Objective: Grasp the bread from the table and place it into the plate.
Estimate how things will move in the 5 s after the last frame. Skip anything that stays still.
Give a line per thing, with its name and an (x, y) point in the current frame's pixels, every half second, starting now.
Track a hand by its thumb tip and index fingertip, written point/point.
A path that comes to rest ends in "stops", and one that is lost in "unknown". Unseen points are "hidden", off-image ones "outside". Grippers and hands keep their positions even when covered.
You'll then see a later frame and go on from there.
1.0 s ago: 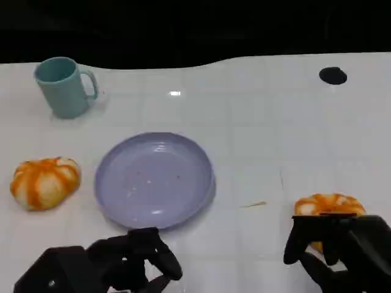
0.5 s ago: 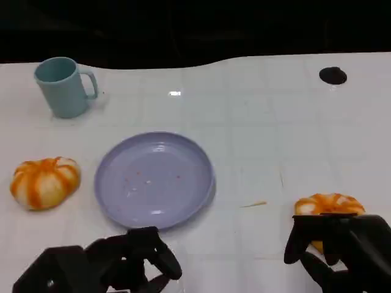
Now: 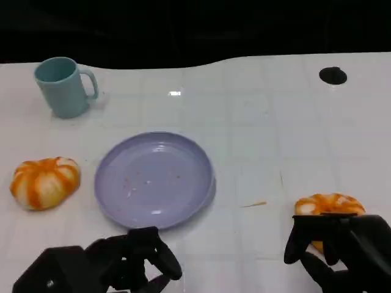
orange striped bread roll: (331, 223) (331, 223) (331, 223) (331, 223) (329, 221) (326, 219) (321, 210) (316, 199) (260, 185) (204, 171) (178, 179)
left black robot hand: (169, 277)/(180, 278) (169, 277)/(180, 278) (168, 275)/(180, 276) (168, 274)/(179, 275) (168, 274)/(179, 275) (169, 274)/(180, 275) (170, 274)/(181, 275) (171, 275)/(182, 277) (179, 278)/(190, 280) (186, 281)/(198, 283) (189, 282)/(200, 284)
right black robot hand: (302, 255)/(287, 262) (309, 248)/(286, 242) (322, 246)/(300, 201) (327, 255)/(307, 187) (324, 252)/(306, 189) (320, 245)/(304, 193) (312, 235)/(300, 195) (304, 224)/(296, 196) (249, 209)/(243, 182) (195, 195)/(191, 168) (177, 196)/(161, 163)

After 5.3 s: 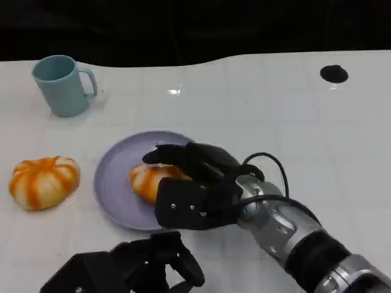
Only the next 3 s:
orange striped bread roll: (162, 184) (159, 195) stops
left black robot hand: (191, 283)/(202, 284) (190, 281)/(201, 283) (185, 278)/(196, 280) (183, 275)/(194, 277) (180, 273)/(191, 274) (174, 272)/(185, 273) (171, 273)/(182, 273)
right black robot hand: (166, 197)/(143, 159) (155, 206)/(136, 154) (196, 225)/(170, 164) (236, 229)/(215, 194) (274, 235)/(257, 227) (302, 251)/(284, 261) (307, 258)/(290, 264)

